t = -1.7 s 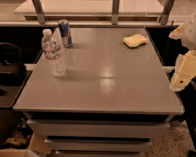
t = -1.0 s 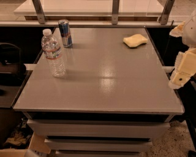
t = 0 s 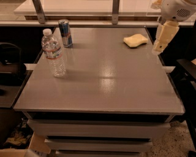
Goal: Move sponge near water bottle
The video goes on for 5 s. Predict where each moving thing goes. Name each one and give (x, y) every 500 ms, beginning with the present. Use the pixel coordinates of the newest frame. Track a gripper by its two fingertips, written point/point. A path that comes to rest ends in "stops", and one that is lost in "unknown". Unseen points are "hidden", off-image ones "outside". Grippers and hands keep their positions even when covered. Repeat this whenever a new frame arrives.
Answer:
robot gripper: (155, 53)/(152, 6) (148, 49)/(146, 4) (143, 49)/(144, 5) (135, 51)/(141, 10) (129, 50)/(138, 14) (126, 50)/(137, 17) (124, 50)/(136, 20) (124, 51)/(136, 22) (124, 52)/(136, 25) (124, 52)/(137, 27) (125, 53)/(138, 30)

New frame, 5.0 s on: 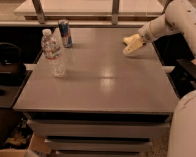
yellow sponge: (135, 41) (134, 42) (133, 42) (132, 43) (132, 41) (126, 35) (120, 28) (111, 31) (108, 34) (105, 36) (99, 39)
robot gripper: (125, 53)/(138, 30) (127, 51)/(134, 35) (128, 49)/(130, 39) (129, 47)/(128, 42) (129, 46)/(127, 41) (125, 40)/(124, 33) (121, 33)/(120, 25) (114, 37)/(112, 29) (111, 39)/(109, 31) (108, 41)/(106, 34) (103, 44)/(100, 37)

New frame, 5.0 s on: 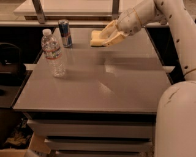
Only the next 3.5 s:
yellow sponge: (99, 39) (93, 46) (87, 53) (82, 59) (79, 63) (77, 64) stops
robot gripper: (103, 44)/(100, 37) (97, 51)/(94, 44) (91, 59)/(88, 52) (87, 65)/(83, 58) (84, 68)/(80, 61) (82, 70)/(78, 63) (89, 76)/(75, 54) (96, 81)/(73, 46)

